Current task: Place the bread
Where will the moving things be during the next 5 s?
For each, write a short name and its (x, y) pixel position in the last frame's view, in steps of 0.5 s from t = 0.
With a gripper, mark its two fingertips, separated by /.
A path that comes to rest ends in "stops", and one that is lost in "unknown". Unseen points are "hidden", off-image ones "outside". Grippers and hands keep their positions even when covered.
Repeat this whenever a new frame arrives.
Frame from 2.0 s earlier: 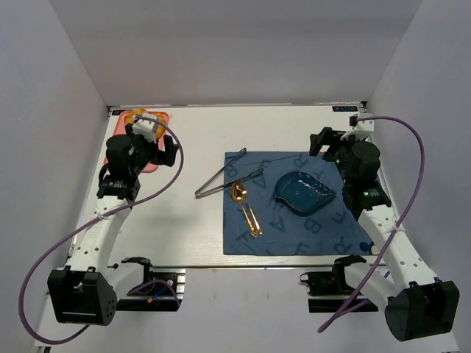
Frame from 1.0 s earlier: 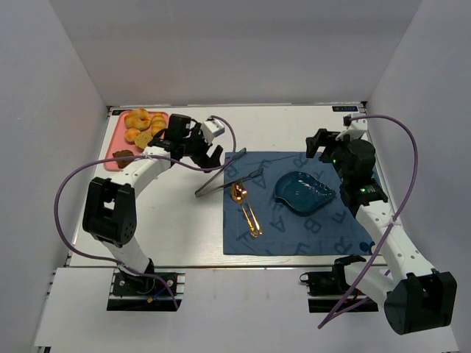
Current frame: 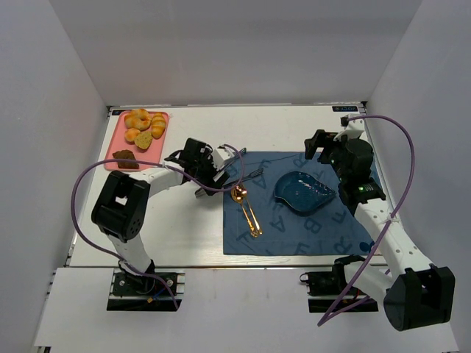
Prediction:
metal tongs: (227, 175) (227, 175) (227, 175) (226, 173) (212, 158) (186, 133) (149, 132) (152, 132) stops
robot's left gripper: (208, 173)/(220, 189) (211, 175)/(222, 191) (214, 175)/(224, 189) (217, 176)/(224, 185) (206, 153)/(216, 160) (175, 138)/(188, 139) (143, 145)/(157, 143) (148, 146)/(162, 143) stops
robot's right gripper: (306, 140)/(330, 140) (307, 140)/(330, 141) (307, 141)/(330, 142) (307, 141)/(330, 142) (306, 141)/(330, 142) (305, 141)/(328, 142) (301, 144)/(324, 144) (300, 145)/(323, 144) (299, 147)/(321, 147) stops

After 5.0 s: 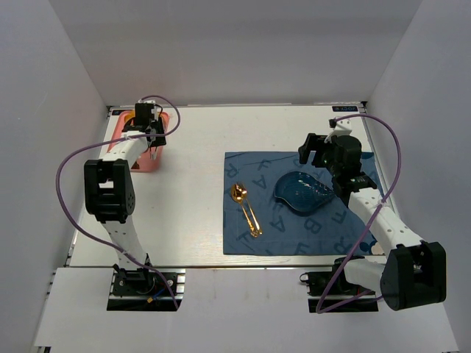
metal tongs: (155, 134) (155, 135) (166, 119) (232, 136) (255, 164) (268, 184) (267, 185) (266, 180) (258, 166) (237, 164) (225, 166)
striped croissant bread: (158, 125) (158, 124) (179, 105) (261, 126) (287, 160) (301, 184) (299, 186) stops
robot's left gripper: (149, 144)/(160, 142) (151, 144)/(157, 144) (156, 124)/(162, 125) (229, 138)/(234, 143) (255, 179)/(258, 185) (260, 184)/(262, 190) (260, 185)/(262, 191) (259, 181)/(263, 193) (253, 152)/(260, 164) (219, 158)/(227, 166) (218, 168)/(225, 176)
robot's right gripper: (300, 148)/(322, 148) (300, 148)/(322, 148) (307, 146)/(330, 149) (335, 136)/(359, 147) (349, 136)/(372, 150) (345, 143)/(368, 156) (343, 144)/(367, 157) (343, 146)/(366, 158) (340, 145)/(363, 157) (325, 146)/(348, 154) (323, 145)/(346, 153)

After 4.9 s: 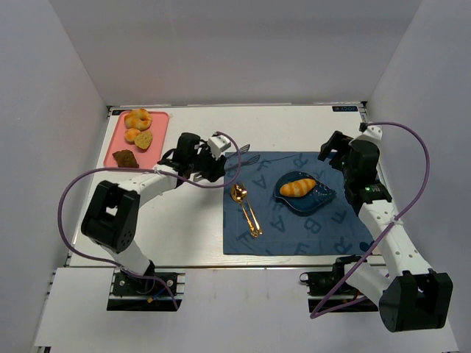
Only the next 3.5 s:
metal tongs: (225, 165) (226, 170) (227, 174) stops
robot's left gripper: (218, 165)/(226, 173) (217, 171)/(225, 180) (214, 174)/(225, 186) (212, 146)/(228, 161) (183, 121)/(208, 131) (172, 136)/(196, 141) (157, 135)/(180, 138) (159, 139)/(182, 144)
robot's right gripper: (323, 145)/(346, 153) (323, 147)/(346, 154) (323, 146)/(346, 154) (323, 146)/(345, 154) (317, 144)/(338, 150) (309, 145)/(330, 149) (315, 144)/(337, 150) (315, 143)/(336, 150)

